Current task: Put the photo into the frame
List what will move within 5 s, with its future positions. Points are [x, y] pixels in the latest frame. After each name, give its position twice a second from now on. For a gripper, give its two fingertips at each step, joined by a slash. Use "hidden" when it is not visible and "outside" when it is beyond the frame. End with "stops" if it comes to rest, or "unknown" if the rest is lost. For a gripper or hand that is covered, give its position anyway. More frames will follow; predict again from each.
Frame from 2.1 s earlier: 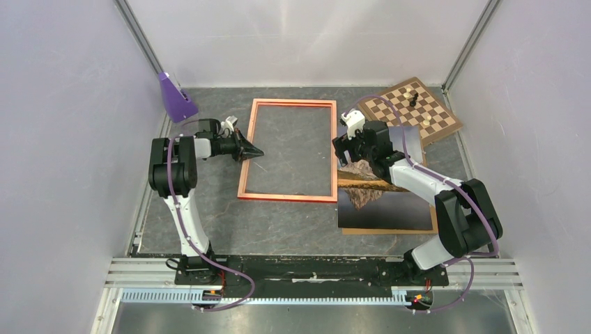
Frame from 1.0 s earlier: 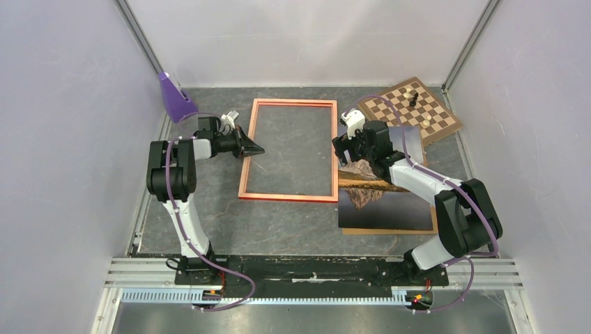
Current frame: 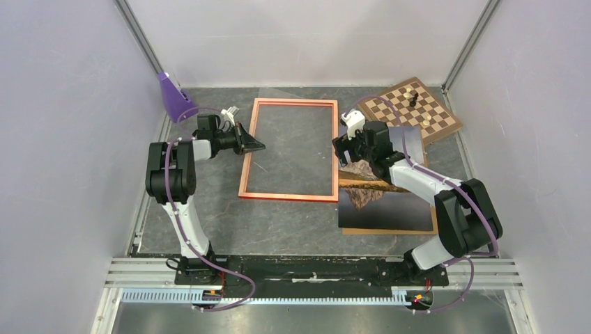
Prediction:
robot's left gripper: [265, 147]/[265, 147] [265, 147]/[265, 147] [264, 150]/[265, 149] [262, 154]/[265, 152] [262, 157]/[268, 155] [260, 158]/[268, 156] [258, 159]/[267, 157] stops
robot's right gripper: [336, 152]/[355, 140] [336, 152]/[355, 140] [336, 152]/[355, 140] [336, 152]/[355, 140] [336, 152]/[355, 140] [336, 153]/[355, 141] [336, 151]/[355, 139] [336, 151]/[354, 139] [336, 152]/[354, 140] [323, 155]/[340, 141] [295, 154]/[309, 137]

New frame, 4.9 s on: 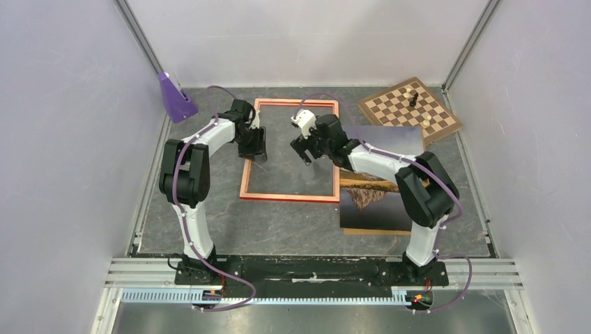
robot's left gripper: [256, 159]/[267, 159] [256, 160]/[267, 159] [256, 160]/[267, 159] [256, 160]/[267, 159] [256, 161]/[267, 160] [253, 161]/[267, 161] [247, 159]/[262, 160] [245, 155]/[260, 155] [237, 144]/[254, 145] [233, 144]/[252, 146] [238, 152]/[258, 155]
robot's right gripper: [299, 153]/[314, 137] [280, 158]/[292, 141] [276, 163]/[288, 147] [275, 163]/[287, 146] [276, 163]/[288, 147] [278, 163]/[289, 147] [279, 163]/[290, 147] [279, 162]/[292, 145] [282, 145]/[297, 125] [343, 138]/[366, 123] [402, 168]/[429, 161]

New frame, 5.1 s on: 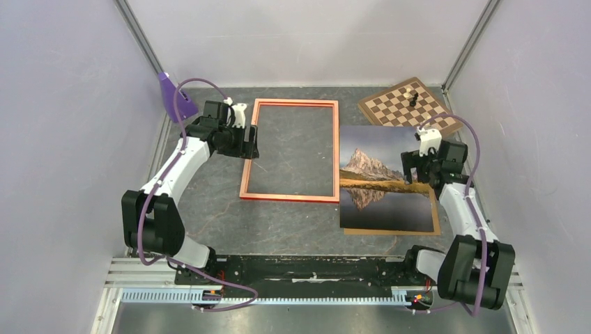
robot's left gripper: [238, 152]/[258, 155] [241, 152]/[260, 156] [241, 151]/[260, 155] [244, 151]/[262, 156] [276, 181]/[290, 186] [319, 206]/[333, 208] [334, 223]/[350, 221] [341, 221]/[354, 218] [344, 221]/[351, 219] [343, 221]/[344, 221] [345, 218]/[345, 218]
robot's right gripper: [405, 173]/[431, 166] [408, 184]/[431, 180] [412, 183]/[433, 180] [411, 181]/[432, 177] [403, 190]/[423, 184] [398, 195]/[417, 183] [396, 200]/[416, 188] [396, 201]/[415, 189] [396, 202]/[415, 190] [396, 201]/[415, 189] [398, 195]/[419, 183]

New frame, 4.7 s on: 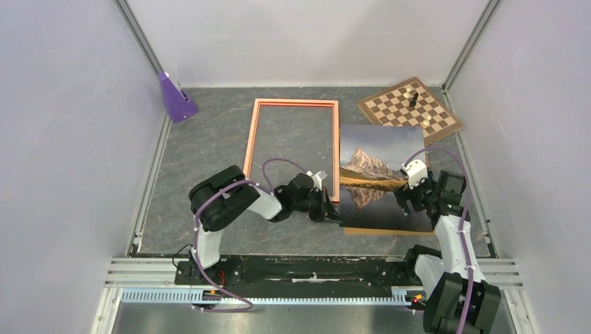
mountain landscape photo: [384, 175] [386, 173] [387, 171] [370, 164] [359, 181] [348, 198] [347, 198] [347, 198] [347, 198] [348, 201] [349, 204]
robot's left gripper: [342, 220]/[342, 220] [348, 214]/[348, 214] [347, 193]/[347, 193] [332, 154]/[332, 154] [321, 100]/[321, 100] [299, 143]/[310, 157] [314, 160]/[323, 174] [326, 158]/[333, 170] [327, 160]/[334, 170] [327, 165]/[331, 172] [327, 172]/[329, 175]
robot's right gripper: [397, 200]/[416, 187] [400, 186]/[425, 174] [405, 161]/[433, 151] [380, 127]/[407, 116] [363, 85]/[390, 80] [363, 137]/[389, 128] [367, 192]/[386, 175] [366, 194]/[384, 177] [365, 197]/[382, 179] stops

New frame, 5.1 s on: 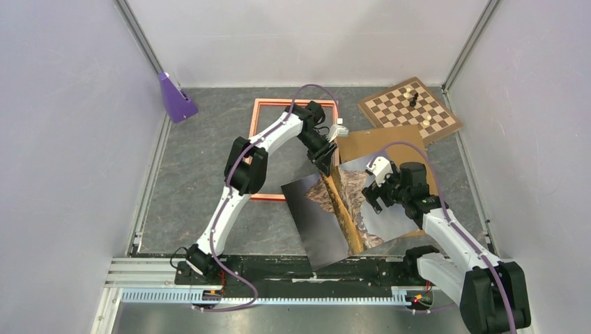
mountain landscape photo: [349, 205] [349, 205] [349, 207] [350, 208] [347, 182] [327, 130] [320, 96] [319, 121] [328, 135] [330, 146] [332, 151]
robot's left gripper: [327, 171]/[329, 176] [326, 172]/[328, 176] [327, 176]/[328, 178] [328, 180]/[328, 180] [324, 165]/[324, 165] [310, 115]/[310, 115] [305, 85]/[305, 85] [318, 125]/[318, 125] [331, 143]/[331, 143] [345, 163]/[345, 163] [351, 165]/[351, 165]
robot's right gripper: [366, 199]/[382, 181] [366, 199]/[382, 181] [366, 199]/[382, 181] [367, 198]/[383, 181] [370, 178]/[391, 161] [360, 122]/[386, 110] [340, 82]/[363, 73] [348, 112]/[365, 115] [353, 123]/[368, 127] [359, 137]/[373, 143] [365, 147]/[379, 153]

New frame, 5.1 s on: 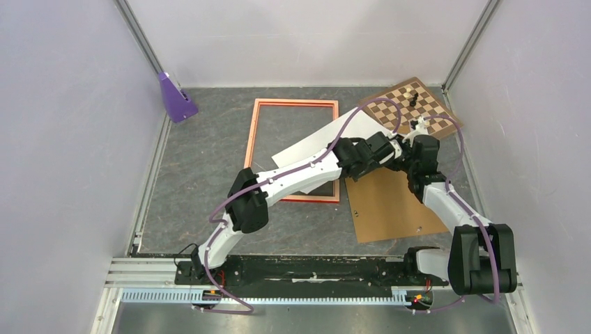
mountain landscape photo: [332, 151] [330, 158] [328, 164] [328, 164] [328, 164] [328, 164] [328, 164] [331, 167] [333, 169] stops
robot's left gripper: [353, 168]/[353, 168] [357, 176]/[358, 178] [358, 179]/[364, 191] [320, 155]/[333, 169] [292, 134]/[307, 140] [290, 135]/[302, 138] [296, 139]/[307, 141] [302, 140]/[308, 141] [304, 144]/[308, 144] stops
robot's right gripper: [368, 150]/[378, 154] [374, 151]/[379, 154] [379, 150]/[381, 151] [378, 157]/[386, 158] [366, 178]/[378, 178] [359, 181]/[371, 180] stops

